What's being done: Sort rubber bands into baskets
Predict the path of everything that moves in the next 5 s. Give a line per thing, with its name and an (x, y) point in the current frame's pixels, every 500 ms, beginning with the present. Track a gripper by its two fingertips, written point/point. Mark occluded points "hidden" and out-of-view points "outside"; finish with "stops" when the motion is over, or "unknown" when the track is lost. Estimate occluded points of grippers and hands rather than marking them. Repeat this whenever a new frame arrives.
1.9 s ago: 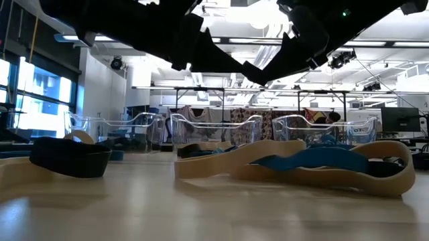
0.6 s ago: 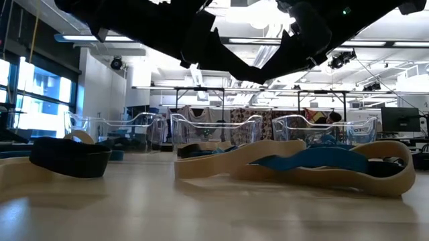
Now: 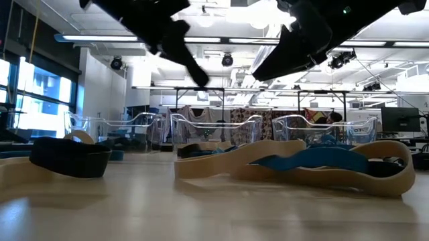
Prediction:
black rubber band: (199, 76) (149, 86) (139, 117) (136, 127) (133, 137) (131, 143) stops
blue rubber band: (67, 155) (67, 155) (67, 155) (67, 155) (67, 155) (67, 155) (67, 155) (67, 155) (67, 155) (69, 154) (82, 150)
robot's left gripper: (197, 67)/(197, 67) (150, 81)/(150, 81) (141, 110)/(141, 110) (139, 133)/(140, 133) (145, 121)/(147, 121) (148, 109)/(152, 110) (152, 87)/(154, 86) (137, 84)/(134, 81) (121, 131)/(116, 132) (117, 154)/(113, 160) (126, 149)/(126, 149)
robot's right gripper: (255, 77)/(259, 79) (255, 79)/(259, 80) (255, 80)/(259, 81) (255, 81)/(259, 82) (254, 81)/(259, 82) (254, 81)/(258, 84) (241, 77)/(246, 80) (236, 75)/(241, 79) stops

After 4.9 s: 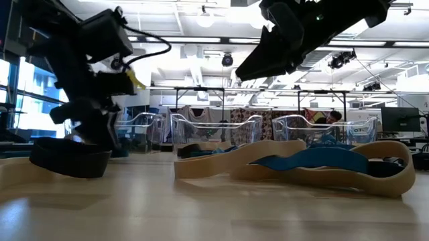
blue rubber band: (72, 153) (121, 135) (169, 118) (169, 100) (170, 83) (177, 77) (181, 77) (176, 77) (190, 81) (247, 75) (297, 87)
robot's left gripper: (120, 154)/(118, 155) (159, 123)/(159, 123) (191, 88)/(191, 88) (191, 74)/(191, 74) (191, 47)/(191, 47) (193, 40)/(193, 40) (193, 42)/(193, 42) (193, 42)/(193, 42) (195, 51)/(194, 45) (194, 60)/(194, 49) (193, 62)/(193, 52)
robot's right gripper: (237, 75)/(241, 79) (228, 80)/(232, 86) (204, 94)/(210, 99) (194, 101)/(201, 106) (183, 61)/(187, 72) (172, 51)/(179, 61) (181, 70)/(191, 75) (173, 54)/(181, 62) (189, 71)/(189, 71) (251, 60)/(251, 60) (296, 80)/(296, 80)

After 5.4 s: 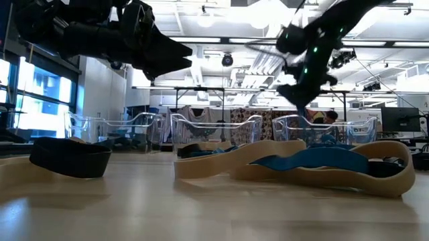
blue rubber band: (303, 118) (303, 137) (307, 141) stops
robot's left gripper: (193, 64)/(193, 54) (193, 64)/(193, 54) (192, 67)/(192, 57) (186, 85)/(181, 79) (181, 83)/(176, 78) (202, 103)/(199, 102) (219, 143)/(213, 145) (227, 145)/(218, 150) (228, 161)/(218, 166) (221, 160)/(221, 161) (221, 89)/(221, 89)
robot's right gripper: (299, 111)/(299, 111) (293, 132)/(293, 132) (293, 112)/(301, 111) (275, 73)/(280, 76) (270, 72)/(276, 78) (275, 62)/(280, 69) (279, 56)/(279, 67) (296, 66)/(296, 67) (295, 64)/(295, 64) stops

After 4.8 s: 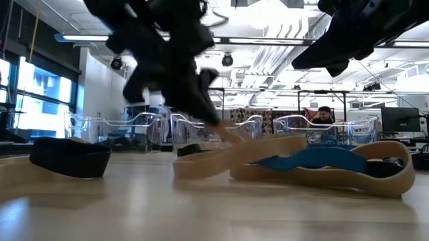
tan rubber band: (233, 137) (226, 117) (218, 97) (214, 96) (216, 125) (215, 135) (214, 143) stops
robot's left gripper: (219, 121)/(219, 121) (219, 62)/(219, 62) (218, 61)/(218, 61) (216, 83)/(216, 83) (221, 109)/(221, 109) (217, 121)/(217, 121) (228, 99)/(230, 98) (221, 72)/(222, 70) (202, 65)/(201, 62) (193, 65)/(190, 62) (193, 62)/(191, 58)
robot's right gripper: (293, 65)/(293, 65) (293, 64)/(293, 64) (293, 64)/(293, 64) (292, 64)/(292, 64) (292, 65)/(292, 65) (292, 65)/(292, 65) (291, 65)/(291, 65) (290, 67)/(290, 67) (285, 71)/(285, 73) (253, 99)/(258, 102) (225, 134)/(237, 133)

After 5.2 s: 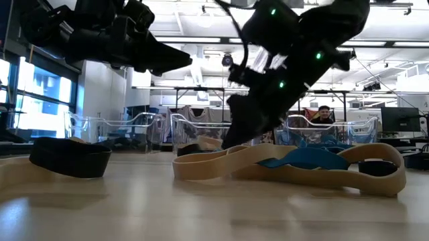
blue rubber band: (214, 153) (214, 153) (220, 143) (247, 106) (298, 101) (336, 101) (326, 126) (312, 136) (315, 141) stops
robot's right gripper: (224, 148)/(236, 144) (228, 157)/(234, 154) (229, 135)/(229, 134) (261, 77)/(261, 77) (311, 70)/(311, 70) (331, 82)/(331, 82) (327, 109)/(327, 109) (312, 128)/(312, 128) (321, 132)/(325, 129) (332, 124)/(333, 123) (341, 124)/(341, 124)

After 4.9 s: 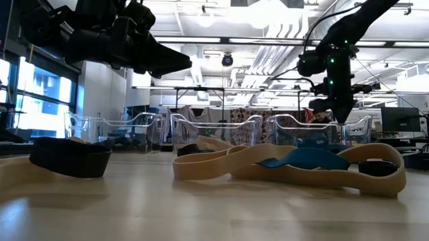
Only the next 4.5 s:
robot's left gripper: (193, 64)/(191, 61) (193, 65)/(190, 61) (191, 71)/(189, 68) stops
robot's right gripper: (342, 124)/(342, 124) (342, 121)/(342, 121) (331, 89)/(331, 89) (365, 88)/(366, 88) (403, 117)/(400, 113) (425, 158)/(421, 153) (403, 140)/(403, 140) (400, 137)/(400, 134) (425, 158)/(422, 152) (386, 138)/(386, 138)

